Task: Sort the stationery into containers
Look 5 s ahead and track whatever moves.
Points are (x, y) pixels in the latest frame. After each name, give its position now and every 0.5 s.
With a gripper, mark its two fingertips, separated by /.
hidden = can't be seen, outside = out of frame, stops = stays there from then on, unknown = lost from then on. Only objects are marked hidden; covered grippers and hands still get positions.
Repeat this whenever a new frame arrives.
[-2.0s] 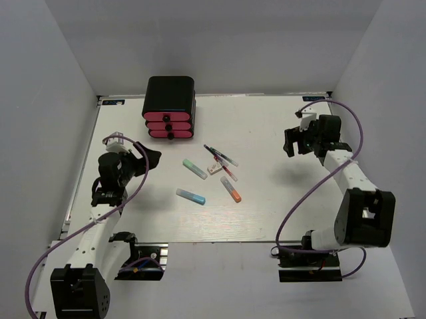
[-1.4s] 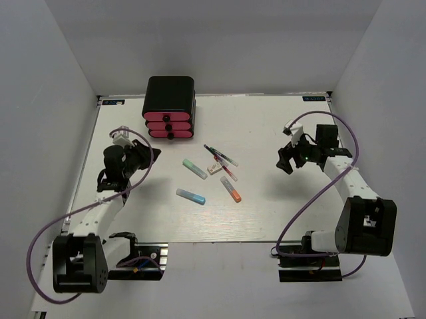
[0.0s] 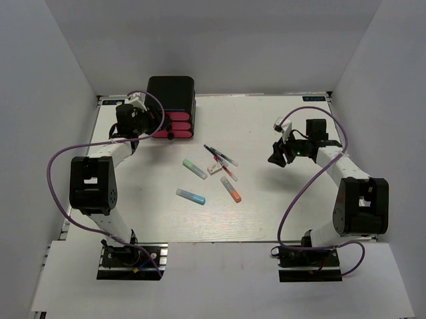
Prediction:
green highlighter: (195, 169) (195, 169) (195, 169) (195, 169) (195, 169) (195, 169) hidden (184, 155) (167, 119) (162, 110) (164, 120)
robot's left gripper: (162, 123)/(171, 120) (163, 122)/(171, 118) (165, 121)/(170, 119) (164, 133)/(170, 131) (157, 144)/(171, 140) (148, 164)/(164, 159) (146, 177)/(162, 169) (151, 185)/(164, 175) (152, 185)/(165, 175) stops
robot's right gripper: (268, 160)/(274, 151) (267, 160)/(274, 151) (266, 162)/(273, 152) (258, 171)/(263, 157) (226, 170)/(230, 158) (197, 170)/(204, 159) (194, 172)/(196, 168) (186, 155)/(187, 149) (167, 114)/(169, 108) (164, 115)/(166, 109) (166, 114)/(169, 105)

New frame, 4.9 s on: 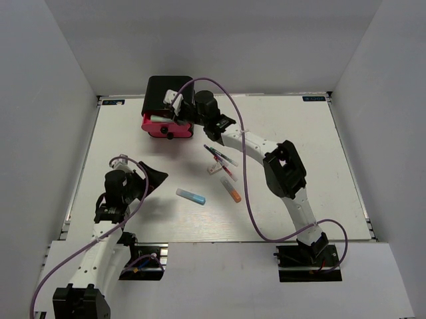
blue highlighter: (191, 197) (191, 197) (191, 197) (191, 197) (191, 197) (191, 196) (185, 153) (176, 117) (168, 116) hidden hidden
robot's left gripper: (154, 184)/(166, 174) (158, 182)/(166, 176) (165, 191)/(173, 182) (174, 198)/(184, 185) (186, 203)/(197, 191) (193, 201)/(197, 197) (187, 146)/(191, 141) (176, 119)/(179, 113) (168, 117)/(169, 111) (164, 111)/(169, 95) (142, 138)/(156, 124)
robot's right gripper: (165, 114)/(168, 106) (174, 113)/(174, 112) (205, 166)/(207, 155) (215, 180)/(219, 169) (222, 183)/(226, 172) (226, 183)/(231, 172) (226, 185)/(232, 171) (228, 186)/(234, 172) (229, 186)/(235, 172) (229, 187)/(235, 173) (227, 192)/(234, 181)

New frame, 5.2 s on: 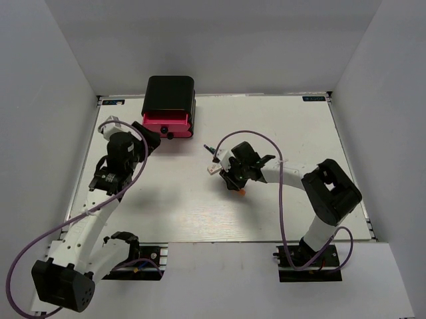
orange highlighter: (234, 185) (217, 163) (186, 121) (171, 112) (164, 113) (167, 121) (168, 121) hidden hidden hidden hidden
robot's left gripper: (142, 147)/(157, 134) (148, 167)/(162, 153) (149, 172)/(163, 158) (149, 174)/(163, 160) (149, 175)/(163, 161) (154, 164)/(165, 153) (163, 140)/(170, 134) (165, 133)/(174, 124) (165, 132)/(175, 120) (167, 128)/(173, 120) (167, 138)/(174, 131)
robot's right gripper: (229, 188)/(231, 184) (222, 182)/(223, 177) (183, 120)/(185, 115) (167, 111)/(169, 105) (160, 117)/(164, 106) (168, 107)/(168, 106) (222, 116)/(222, 116) (239, 129)/(239, 129) (243, 130)/(243, 130) (244, 132)/(244, 132) (245, 136)/(245, 136)

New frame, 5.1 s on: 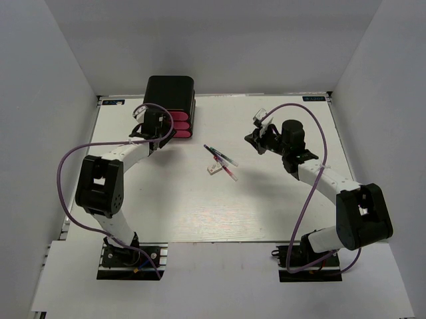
white eraser: (214, 168) (214, 168) (214, 168) (214, 168) (214, 168) (214, 168) (214, 168) (214, 168) (215, 169) (217, 171) (195, 146)
robot's left gripper: (167, 138)/(175, 131) (164, 133)/(172, 127) (163, 130)/(169, 126) (163, 131)/(168, 128) (160, 144)/(167, 140) (154, 146)/(169, 137) (148, 159)/(162, 151) (144, 177)/(156, 167) (145, 182)/(156, 171) stops
robot's right gripper: (245, 137)/(245, 137) (247, 137)/(247, 137) (248, 136)/(248, 136) (249, 136)/(249, 136) (244, 146)/(249, 138) (229, 162)/(230, 151) (216, 177)/(211, 166) (210, 172)/(205, 161) (214, 176)/(209, 167) (216, 174)/(214, 171) (194, 143)/(193, 140)

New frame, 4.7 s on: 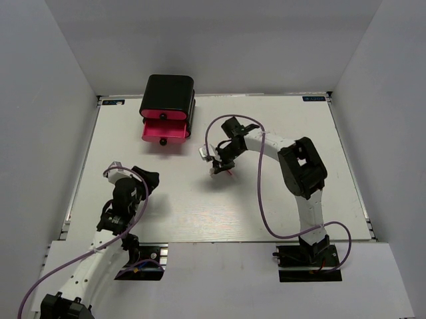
white eraser: (215, 169) (179, 125) (173, 128) (173, 130) (173, 130) (173, 130) (173, 130) (174, 126) hidden hidden hidden
robot's left gripper: (145, 184)/(157, 173) (148, 182)/(159, 172) (149, 183)/(160, 172) (153, 178)/(160, 171) (160, 166)/(167, 160) (162, 154)/(166, 148) (158, 152)/(162, 146) (160, 146)/(163, 140) (163, 139)/(166, 133) (165, 134)/(169, 127) (167, 142)/(171, 135)
robot's right gripper: (214, 173)/(213, 170) (178, 125)/(178, 121) (167, 126)/(168, 120) (170, 123)/(170, 122) (206, 125)/(208, 122) (227, 129)/(228, 126) (233, 129)/(235, 126) (237, 132)/(239, 129) (239, 133)/(241, 130) stops

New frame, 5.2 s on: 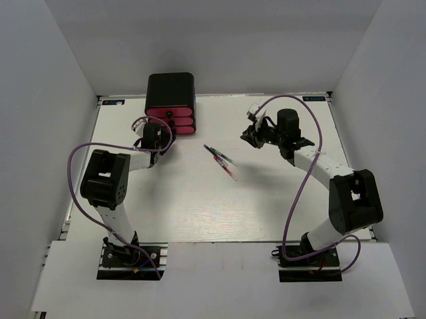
robot's left gripper: (167, 143)/(173, 136) (166, 138)/(176, 134) (167, 135)/(178, 131) (167, 135)/(177, 131) (170, 134)/(175, 132) (168, 146)/(174, 143) (161, 149)/(176, 143) (151, 160)/(166, 152) (148, 178)/(162, 168) stops
robot's right gripper: (241, 136)/(243, 133) (241, 138)/(244, 135) (242, 137)/(244, 134) (242, 137)/(244, 134) (242, 137)/(244, 134) (238, 146)/(242, 137) (231, 159)/(232, 151) (225, 158)/(226, 153) (223, 155)/(225, 150) (222, 157)/(223, 152) (222, 152)/(222, 152)

